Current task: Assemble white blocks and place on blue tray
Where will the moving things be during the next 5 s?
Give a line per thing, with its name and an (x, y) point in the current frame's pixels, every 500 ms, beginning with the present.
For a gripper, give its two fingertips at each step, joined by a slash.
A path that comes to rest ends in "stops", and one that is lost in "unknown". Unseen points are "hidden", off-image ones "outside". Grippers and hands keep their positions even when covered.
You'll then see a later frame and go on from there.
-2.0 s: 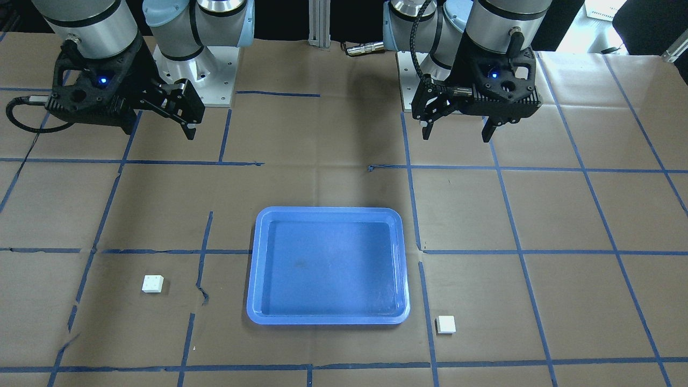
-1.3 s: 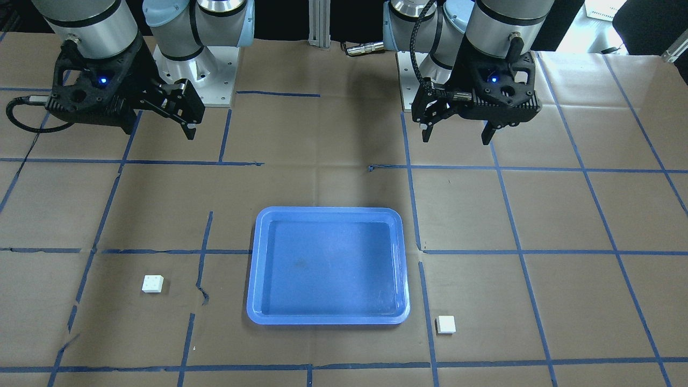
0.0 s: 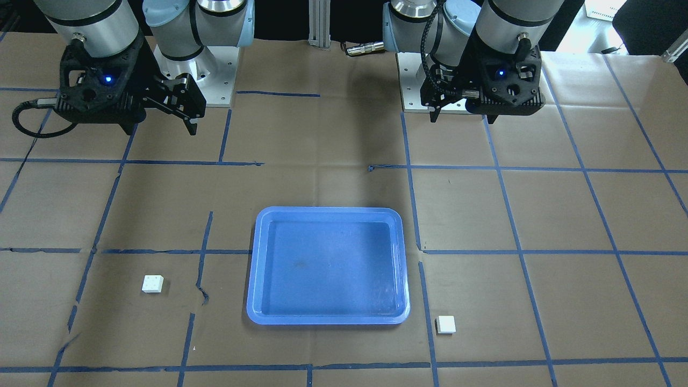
white block: (153, 284) (153, 284) (153, 284) (153, 284) (153, 284) (153, 284) (153, 284) (153, 284) (153, 284) (153, 284) (139, 287)
white block: (446, 324) (446, 324) (446, 324) (446, 324) (446, 324) (446, 324) (452, 326) (438, 316) (411, 299) (384, 281) (357, 264)
robot's left gripper: (487, 123)/(435, 122) (484, 192)/(434, 192) (492, 266)/(446, 269) (480, 297)/(438, 300) (476, 315)/(435, 315) (471, 321)/(433, 322) (460, 323)/(442, 323) (463, 324)/(447, 322) (445, 304)/(430, 294) (379, 285)/(374, 269) (343, 262)/(342, 248)
robot's right gripper: (193, 132)/(136, 132) (187, 127)/(129, 141) (161, 135)/(117, 171) (116, 173)/(95, 221) (102, 220)/(90, 269) (118, 260)/(109, 305) (143, 262)/(137, 303) (155, 257)/(150, 296) (152, 260)/(146, 298) (153, 269)/(149, 294) (147, 280)/(143, 296)

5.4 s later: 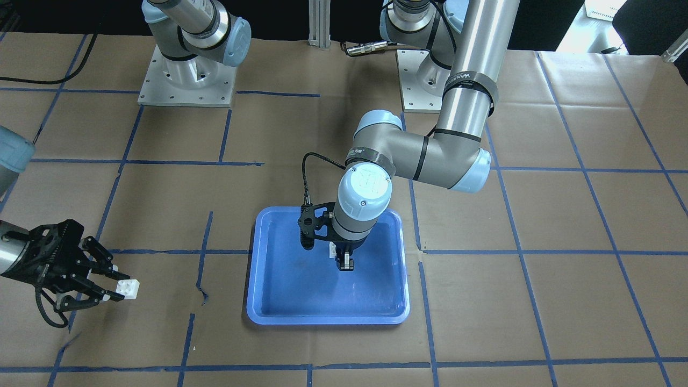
white block: (128, 289) (142, 258) (164, 237) (202, 237) (246, 242) (293, 250) (312, 254) (314, 254) (316, 255) (319, 253) (322, 250)
robot's left gripper: (339, 258)/(339, 244) (339, 261)/(339, 243) (345, 268)/(343, 230) (376, 226)/(370, 183) (390, 172)/(381, 127) (426, 157)/(396, 117) (459, 135)/(406, 119) (468, 130)/(414, 127) (478, 126)/(425, 125) stops
robot's right gripper: (129, 281)/(124, 297) (129, 250)/(125, 267) (164, 224)/(161, 240) (196, 226)/(193, 242) (260, 231)/(257, 246) (306, 241)/(303, 255) (312, 249)/(309, 262) (315, 248)/(312, 261) (318, 246)/(315, 260) (320, 245)/(318, 258) (322, 243)/(320, 256)

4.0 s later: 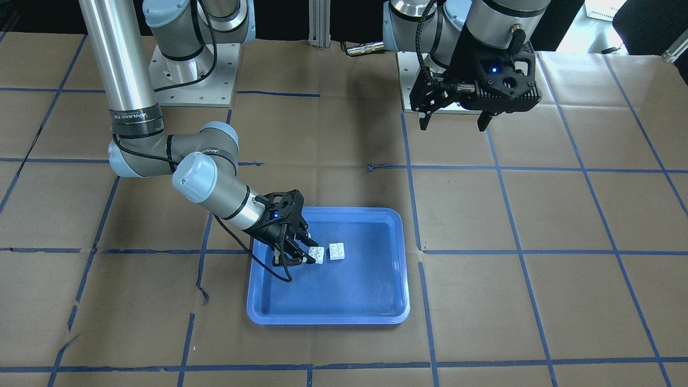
robot's right gripper: (318, 246)/(316, 260) (320, 244)/(318, 258) (322, 243)/(320, 256) (323, 243)/(321, 256) (323, 242)/(321, 255) (323, 242)/(321, 255) (323, 242)/(321, 255) (323, 242)/(321, 256) (323, 239)/(320, 259) (315, 237)/(307, 271) (280, 227)/(261, 265)

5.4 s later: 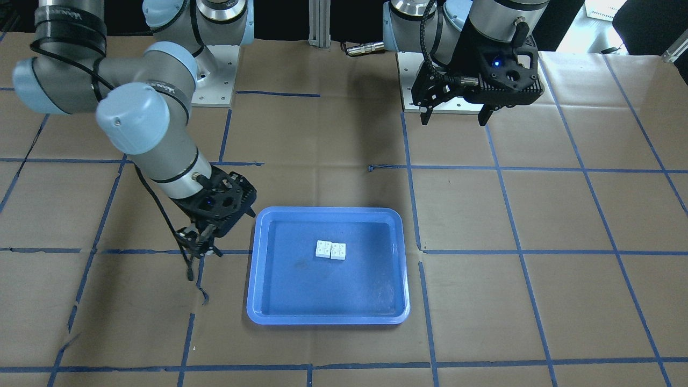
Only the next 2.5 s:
robot's right gripper: (238, 209)/(203, 241) (199, 166)/(149, 176) (192, 139)/(138, 134) stops

